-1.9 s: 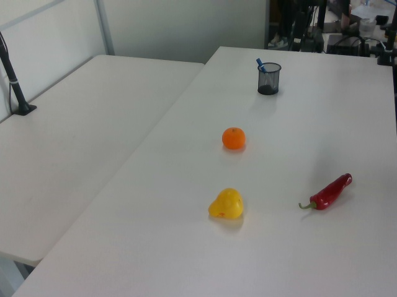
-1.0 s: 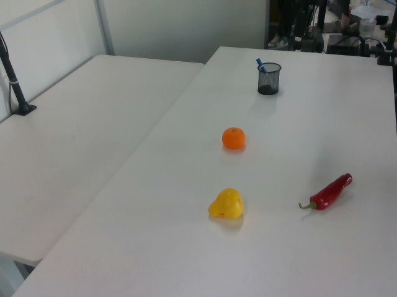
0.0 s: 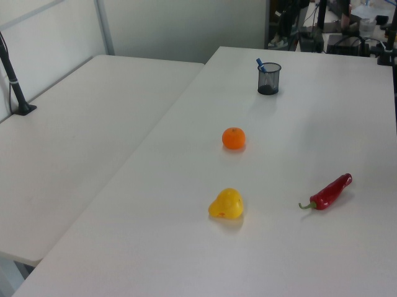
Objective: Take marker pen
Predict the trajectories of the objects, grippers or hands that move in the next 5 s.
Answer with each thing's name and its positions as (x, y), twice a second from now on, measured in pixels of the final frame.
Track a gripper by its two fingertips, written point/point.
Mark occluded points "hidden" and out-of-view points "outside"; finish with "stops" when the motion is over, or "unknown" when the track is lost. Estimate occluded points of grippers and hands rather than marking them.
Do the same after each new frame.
blue and white marker pen: (266, 75) (266, 75) (266, 75) (266, 75) (266, 75) (266, 75) (266, 74) (265, 69) (268, 42) (278, 22) (295, 27)
gripper: (287, 12)/(275, 21) (278, 17)/(265, 26) (273, 30)/(259, 40) (267, 43)/(254, 52) (263, 53)/(253, 60) (262, 57)/(254, 63) (258, 61)/(256, 63) (256, 54)/(254, 56) (259, 20)/(256, 21) outside/(267, 1) (280, 12)/(278, 13)

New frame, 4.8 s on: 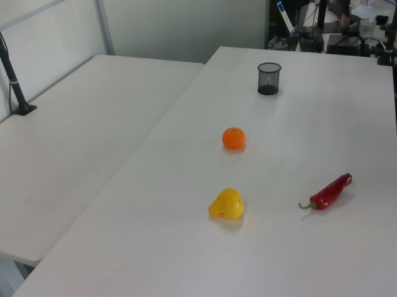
blue and white marker pen: (285, 17) (306, 38) (312, 65) (306, 98) (291, 124) (286, 136) (284, 142) (283, 145) stops
gripper: outside/(273, 0) (289, 26)/(287, 28) (292, 57)/(290, 59) (284, 97)/(282, 98) (270, 120)/(268, 122) (268, 131)/(266, 133) (268, 130)/(265, 135) (270, 118)/(262, 130) (280, 75)/(271, 86) (302, 43)/(292, 52) (304, 38)/(294, 47)

